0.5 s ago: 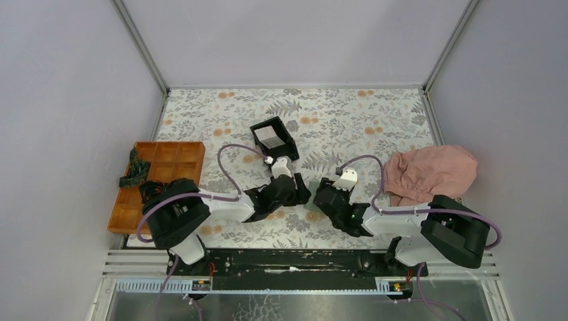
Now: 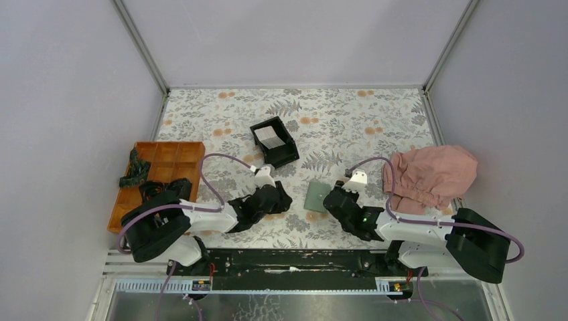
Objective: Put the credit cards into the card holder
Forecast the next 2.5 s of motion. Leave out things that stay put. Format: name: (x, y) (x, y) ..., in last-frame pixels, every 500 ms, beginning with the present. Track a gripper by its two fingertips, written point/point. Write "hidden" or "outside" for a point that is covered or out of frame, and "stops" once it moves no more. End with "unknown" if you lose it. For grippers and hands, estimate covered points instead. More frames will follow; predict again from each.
robot's left gripper: (284, 199)/(292, 198) (297, 202)/(301, 202) (297, 200)/(301, 200) (271, 189)/(287, 188) (241, 177)/(265, 171) (232, 179)/(257, 173)
robot's right gripper: (332, 191)/(337, 192) (334, 197)/(335, 197) (325, 191)/(326, 191) (325, 179)/(345, 182) (336, 165)/(362, 168) (347, 166)/(373, 171)

